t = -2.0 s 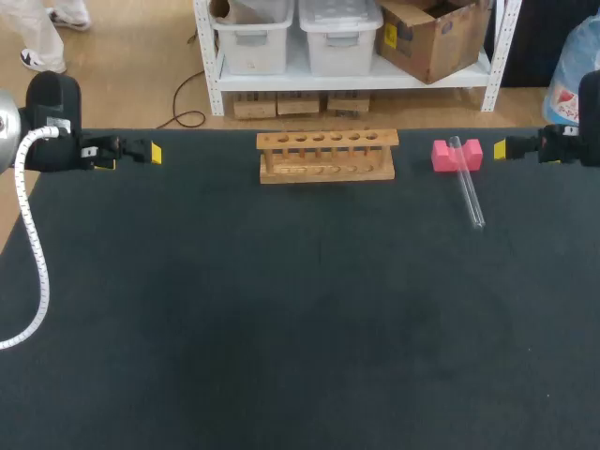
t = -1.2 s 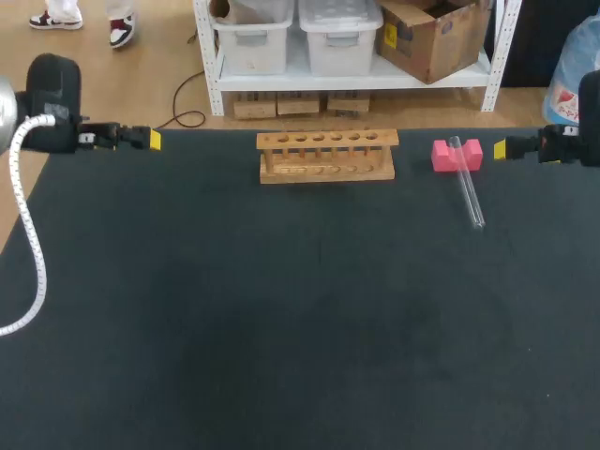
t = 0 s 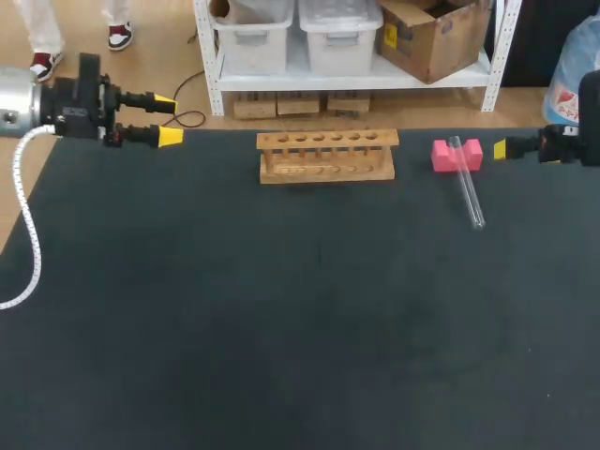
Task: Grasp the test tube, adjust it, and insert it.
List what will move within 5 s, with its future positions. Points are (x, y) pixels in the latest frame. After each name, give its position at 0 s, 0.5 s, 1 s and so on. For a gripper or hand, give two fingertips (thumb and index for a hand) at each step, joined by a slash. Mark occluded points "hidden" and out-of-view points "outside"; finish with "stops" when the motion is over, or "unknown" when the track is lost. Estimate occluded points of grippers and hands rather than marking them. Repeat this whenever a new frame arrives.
robot's left gripper: (177, 108)/(182, 134) (195, 109)/(198, 134) stops
robot's right gripper: (498, 153)/(540, 156) (498, 153)/(540, 156) (498, 153)/(540, 156) (500, 156)/(545, 156) (479, 156)/(528, 149) (456, 166)/(507, 159) (448, 182)/(500, 173) (442, 185)/(493, 177) (445, 187)/(489, 179) (458, 186)/(473, 183) (462, 185)/(473, 183)

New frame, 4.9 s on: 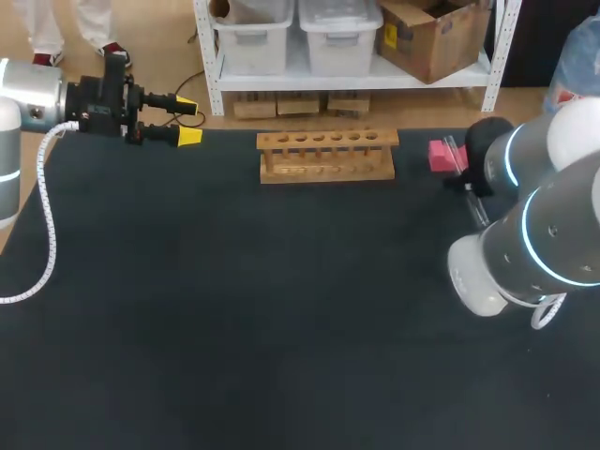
clear glass test tube: (467, 183) (473, 174) (452, 157) (411, 156) (370, 155) (365, 159) (360, 161) (363, 157) (365, 152) (359, 150) (359, 154)
robot's right gripper: (461, 185)/(472, 183) (468, 174)/(479, 173) (442, 157)/(454, 157) (395, 152)/(408, 151) (363, 158)/(375, 157) (355, 164)/(366, 163) (354, 167)/(366, 166) (358, 168)/(369, 168) (359, 156)/(370, 155) (353, 156)/(364, 155) (354, 162)/(364, 161)

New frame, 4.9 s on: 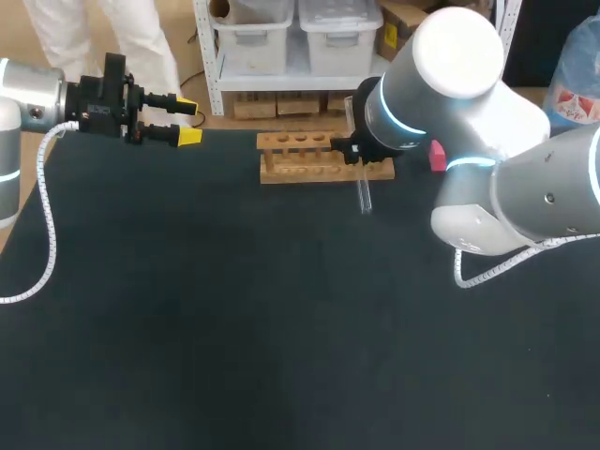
clear glass test tube: (358, 156) (361, 146) (369, 144) (376, 143) (376, 141) (375, 139) (375, 138) (364, 144) (344, 145) (344, 152) (344, 157)
hand on the left: outside outside outside outside (329, 77)/(333, 110) (370, 111)/(373, 161) (254, 31)/(253, 57) outside (44, 52)/(33, 69) (23, 16)/(11, 23) (33, 3)/(22, 8)
hand on the right: outside outside outside outside (283, 19)/(291, 25) (309, 26)/(312, 33) (279, 34)/(282, 40) (131, 23)/(137, 35) outside outside outside
robot's right gripper: (353, 162)/(364, 161) (356, 151)/(367, 150) (366, 143)/(378, 142) (370, 141)/(382, 141) (370, 142)/(382, 141) (369, 142)/(381, 141) (370, 142)/(382, 142) (359, 151)/(371, 151) (340, 153)/(352, 153) (340, 161)/(351, 162) (339, 165)/(351, 165)

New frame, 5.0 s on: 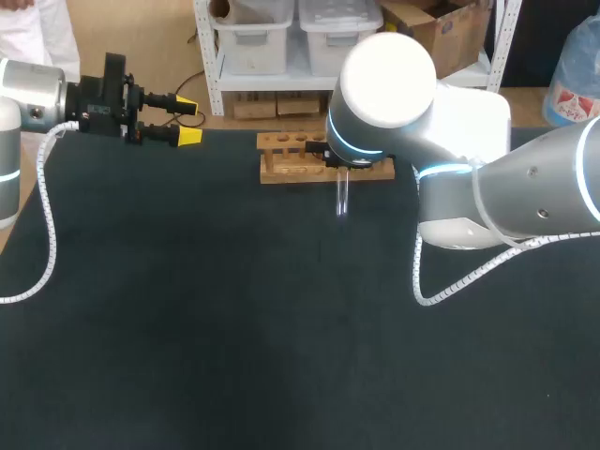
clear glass test tube: (344, 157) (343, 156) (343, 151) (350, 146) (360, 147) (357, 132) (367, 111) (368, 93) (367, 86) stops
hand on the left: (33, 3)/(22, 8) (23, 6)/(14, 12) (17, 8)/(8, 14) (19, 8)/(10, 13) (21, 8)/(12, 13) (21, 8)/(11, 13) (31, 4)/(22, 9) (24, 7)/(15, 13) (37, 5)/(28, 12) (45, 2)/(36, 8) (32, 7)/(24, 12)
robot's right gripper: (339, 165)/(351, 165) (339, 164)/(350, 165) (337, 157)/(348, 158) (344, 151)/(357, 150) (356, 152)/(368, 152) (352, 134)/(365, 135) (357, 115)/(370, 117) (358, 99)/(371, 100) (360, 87)/(373, 87) (362, 80)/(375, 81) (360, 80)/(372, 81)

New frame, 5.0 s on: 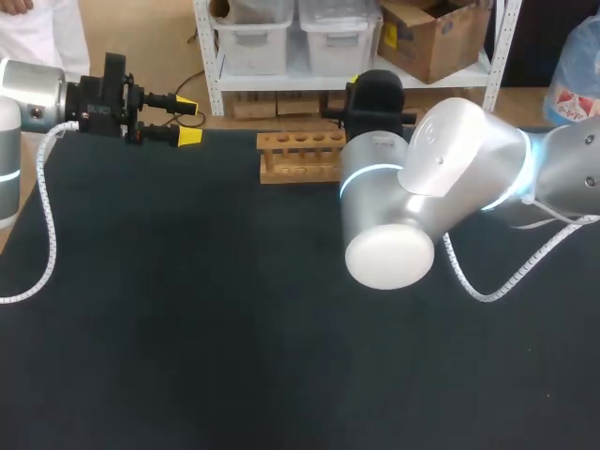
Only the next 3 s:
clear glass test tube: (367, 82) (366, 84) (365, 87) (362, 95) (358, 103) (356, 113) (355, 118)
robot's right gripper: (360, 80)/(372, 81) (358, 83)/(370, 84) (357, 86)/(369, 88) (355, 94)/(366, 95) (350, 106)/(362, 107) (348, 119)/(359, 120) (343, 121)/(360, 123)

